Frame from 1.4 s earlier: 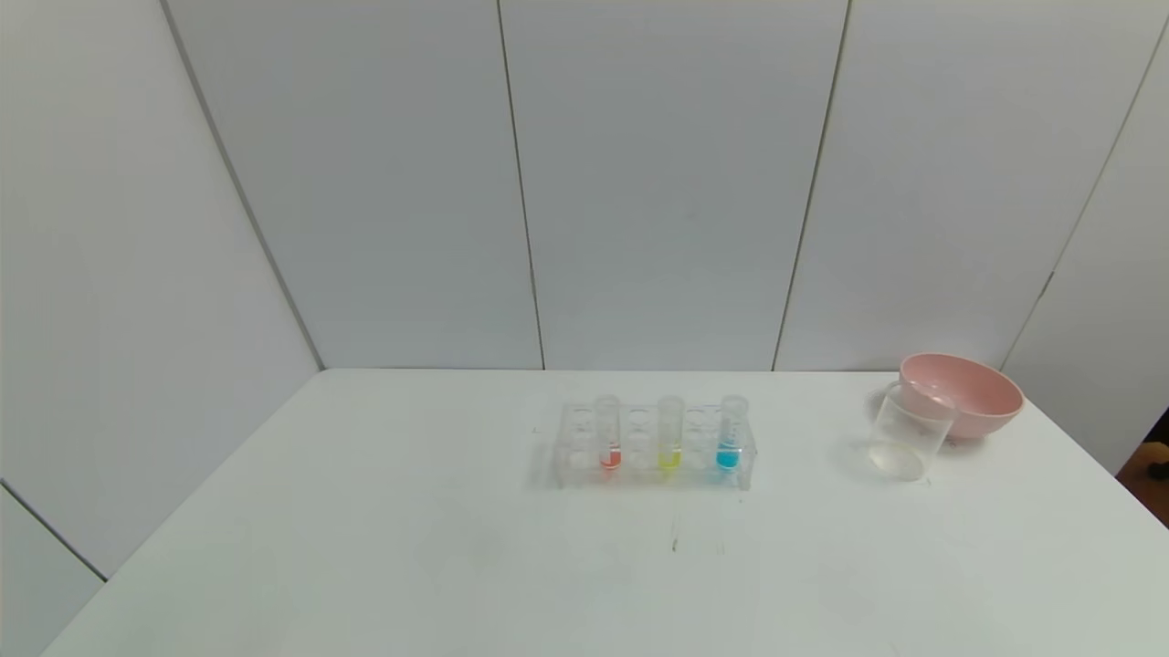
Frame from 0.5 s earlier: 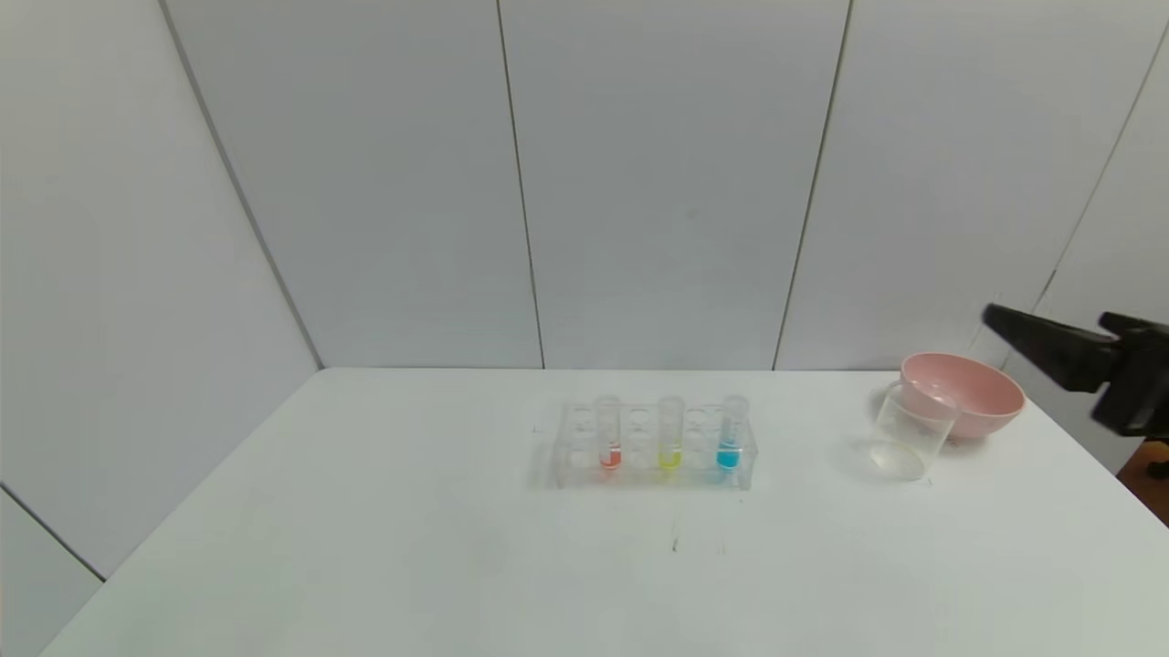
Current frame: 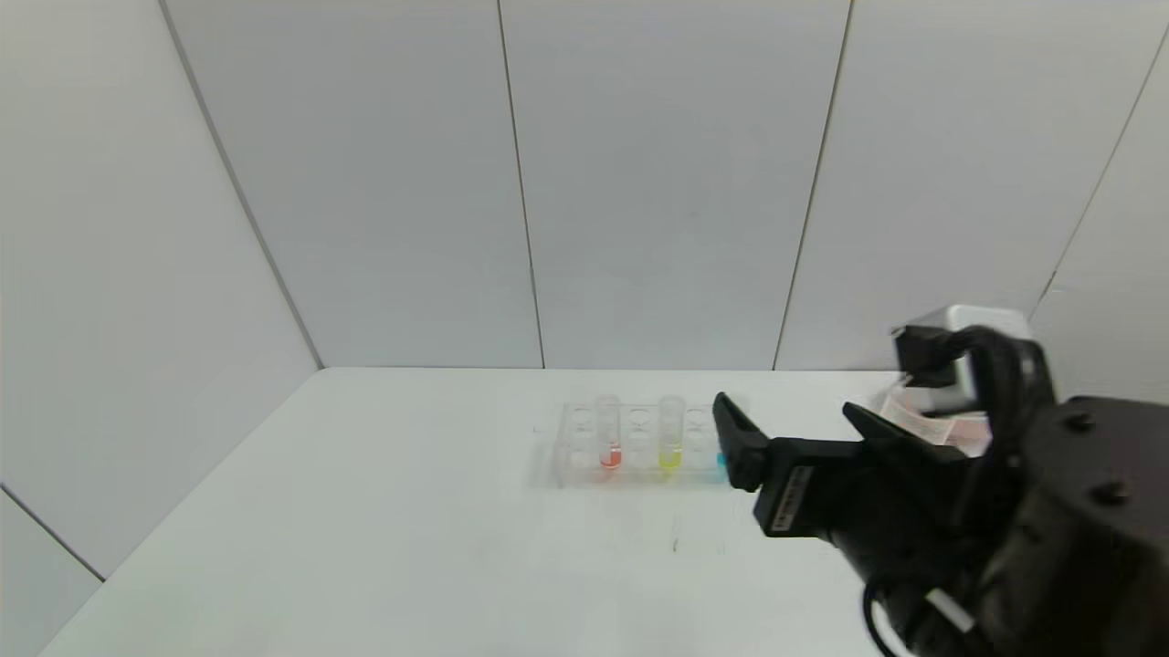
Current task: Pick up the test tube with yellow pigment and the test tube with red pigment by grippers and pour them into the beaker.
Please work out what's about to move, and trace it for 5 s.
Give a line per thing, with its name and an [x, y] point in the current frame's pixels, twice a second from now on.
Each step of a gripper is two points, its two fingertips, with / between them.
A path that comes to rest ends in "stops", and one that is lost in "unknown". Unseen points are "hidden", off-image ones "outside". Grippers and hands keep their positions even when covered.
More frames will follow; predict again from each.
test tube with red pigment: [608, 436] hidden hidden hidden hidden hidden hidden hidden hidden hidden [855, 257]
robot's right gripper: [723, 403]/[845, 411] [601, 434]/[707, 441] [583, 419]/[670, 427] [571, 430]/[650, 433] [572, 426]/[647, 426] [586, 422]/[637, 421] [602, 425]/[623, 424] [603, 418]/[626, 417] [608, 375]/[632, 374] [644, 302]/[669, 302] [812, 237]/[836, 238]

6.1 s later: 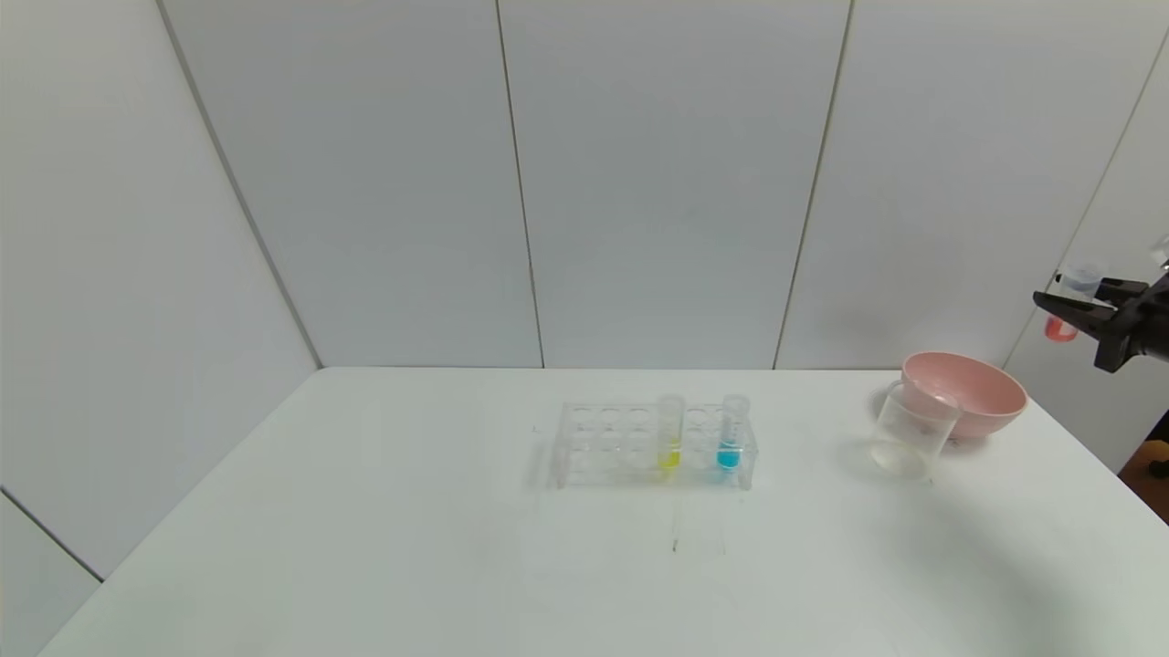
test tube with red pigment: [1072, 303] [1024, 325] [1012, 336] [998, 345] [989, 344] [985, 343] [981, 340] [985, 331] [989, 321] [994, 314] [997, 334]
robot's right gripper: [1037, 299]/[1055, 285] [993, 330]/[1008, 310] [985, 348]/[997, 327] [968, 352]/[977, 330] [969, 349]/[975, 328] [968, 344]/[972, 322] [970, 341]/[973, 320] [972, 335]/[975, 315] [971, 326]/[979, 304] [968, 301]/[990, 287] [993, 307]/[1016, 308]

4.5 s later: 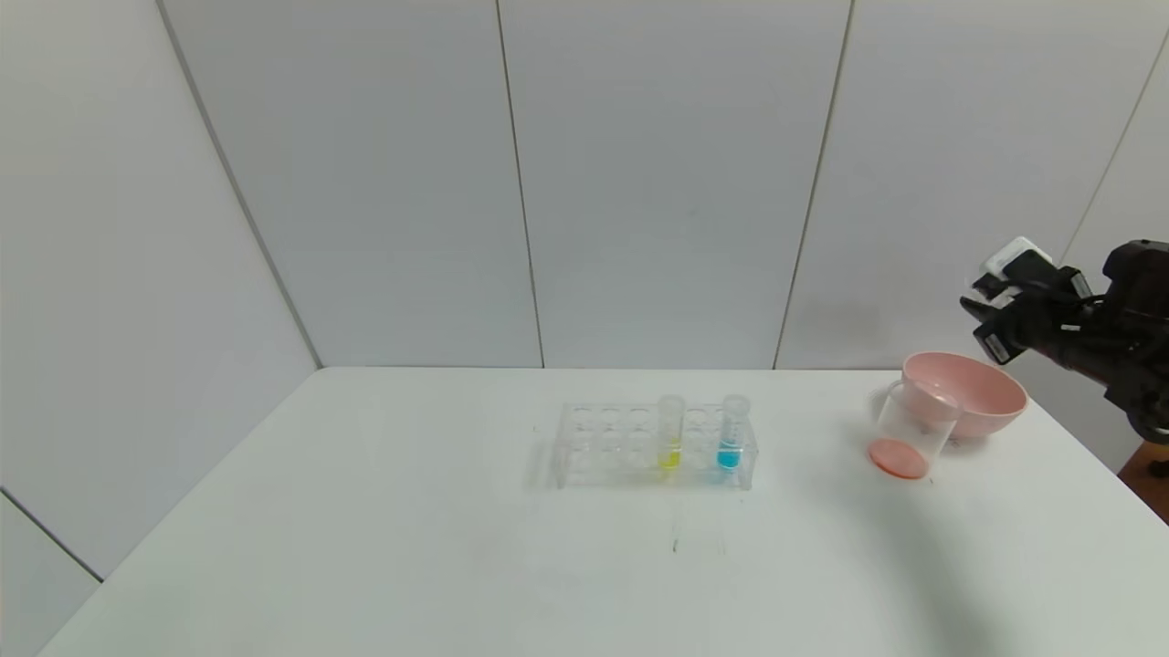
test tube with red pigment: [994, 312] [996, 333] [999, 354] [950, 386] stops
robot's right gripper: [967, 302]/[988, 287] [993, 304]/[1016, 304] [981, 339]/[1002, 341] [954, 348]/[1002, 352] [967, 305]/[1032, 311] [917, 291]/[995, 307] [800, 405]/[896, 402] [681, 468]/[775, 451] [637, 456]/[719, 448] [638, 426]/[712, 424] [649, 427]/[696, 425]

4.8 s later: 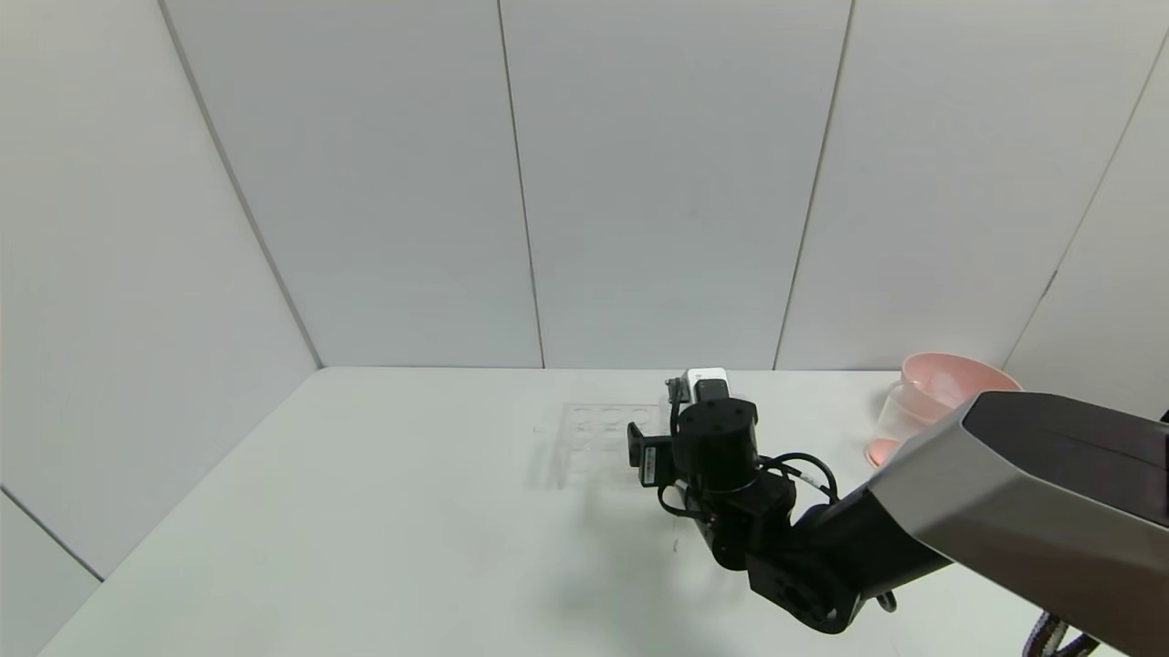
test tube with yellow pigment: [670, 436] [674, 427] [679, 417] [721, 390] [840, 326] [962, 290] [1023, 301] [994, 326] [980, 336] [966, 345] [961, 351]
robot's right gripper: [637, 427]/[706, 425] [661, 428]/[683, 427] [663, 418]/[684, 417] [679, 372]/[701, 372] [793, 291]/[816, 293] [975, 281]/[996, 276] [997, 309]/[1017, 295] [977, 342]/[990, 324] [968, 353]/[976, 334] [957, 347]/[963, 327] [956, 351]/[962, 332]

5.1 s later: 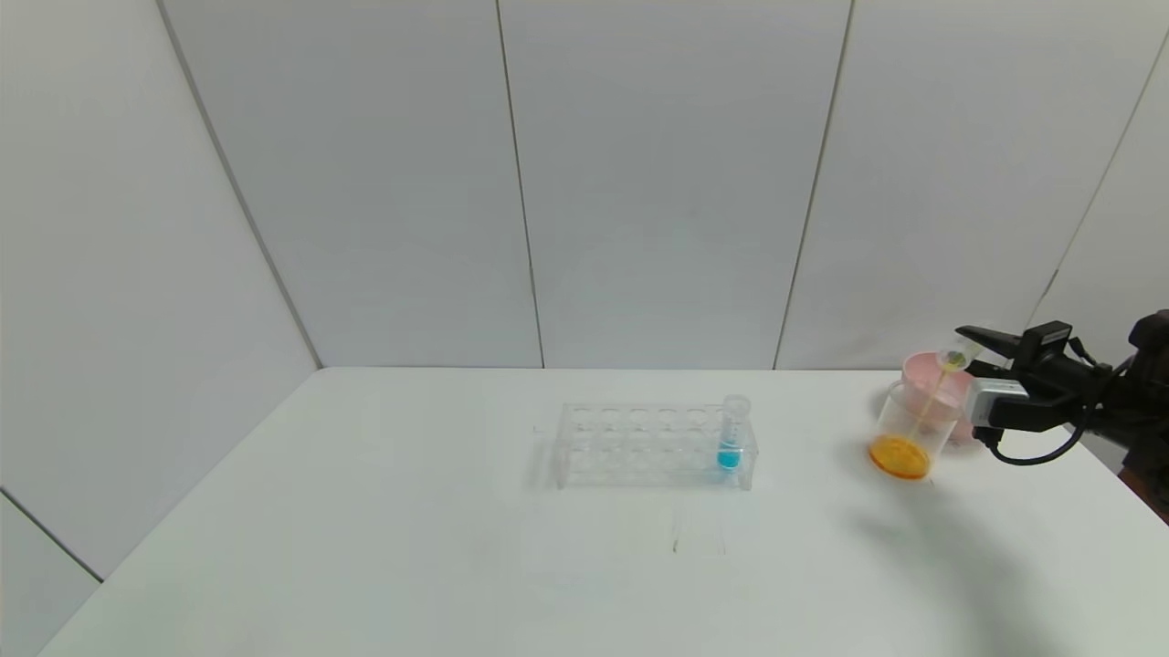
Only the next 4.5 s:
test tube with yellow pigment: [961, 352] [966, 347] [986, 336] [988, 326] [973, 359] [960, 394] stops
robot's right gripper: [956, 353]/[961, 334] [964, 347]/[969, 328] [974, 338]/[985, 319] [973, 321]/[994, 314] [958, 322]/[984, 321] [942, 329]/[994, 328] [980, 318]/[1050, 317] [1051, 369]/[1147, 367] outside outside

